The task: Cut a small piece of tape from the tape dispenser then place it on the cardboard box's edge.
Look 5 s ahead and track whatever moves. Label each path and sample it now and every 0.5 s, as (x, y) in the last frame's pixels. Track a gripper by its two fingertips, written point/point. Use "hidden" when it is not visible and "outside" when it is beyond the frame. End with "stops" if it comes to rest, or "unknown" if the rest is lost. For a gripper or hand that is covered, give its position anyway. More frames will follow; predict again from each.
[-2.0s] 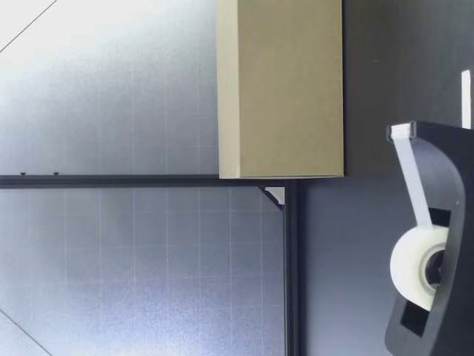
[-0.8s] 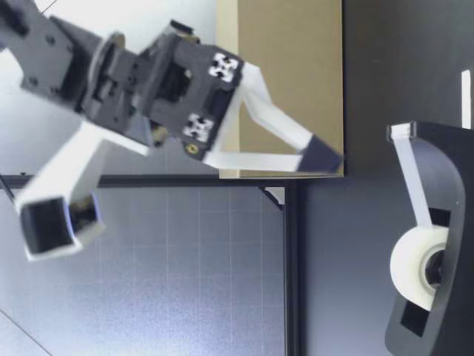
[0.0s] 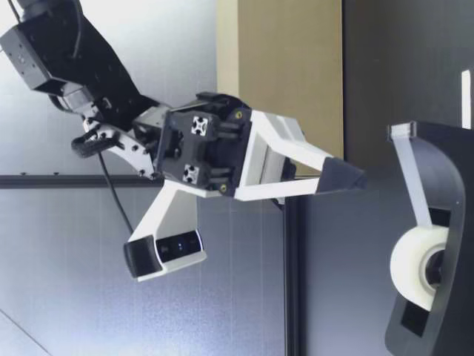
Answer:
small piece of translucent tape: (407, 159) (407, 159) (407, 159) (407, 159) (409, 159) (388, 158) (387, 117) (379, 96) (395, 93) (433, 89) (279, 130)
robot's right gripper: (326, 185)/(331, 184) (338, 181)/(356, 179) (350, 181)/(374, 176) (360, 178)/(384, 174) (376, 175)/(382, 173) (344, 185)/(346, 184) (346, 129)/(348, 129) (349, 114)/(350, 114) (346, 109)/(348, 109) (400, 110)/(401, 109) (258, 138)/(259, 138)

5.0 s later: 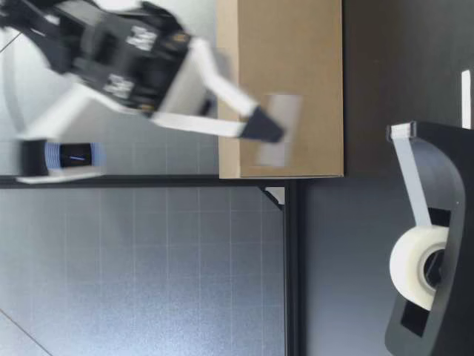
small piece of translucent tape: (279, 130) (180, 175) (166, 203) (158, 220) (160, 220) (172, 211) (199, 193) (227, 174) (238, 174) stops
robot's left gripper: outside (156, 314)/(149, 325) (155, 262)/(143, 268) (146, 259)/(136, 264) (142, 261)/(142, 261) (154, 247)/(154, 247) (188, 213)/(188, 213) (215, 198)/(215, 198) (234, 196)/(234, 196) (235, 196)/(235, 196) (235, 200)/(235, 200)
robot's right gripper: (258, 138)/(259, 138) (157, 178)/(158, 178) (130, 215)/(131, 214) (133, 222)/(133, 222) (135, 222)/(136, 222) (147, 201)/(155, 193) (123, 140)/(126, 128) (161, 143)/(161, 143) (191, 160)/(191, 159) (220, 159)/(220, 158) (223, 172)/(223, 171)

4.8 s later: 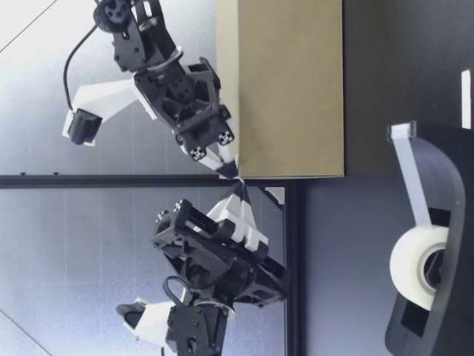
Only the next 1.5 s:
robot's left gripper: (234, 197)/(234, 196) (236, 201)/(231, 198) (239, 221)/(213, 203) (161, 220)/(145, 207)
robot's right gripper: (222, 168)/(222, 167) (223, 171)/(223, 171) (181, 169)/(181, 168) (114, 162)/(114, 162)

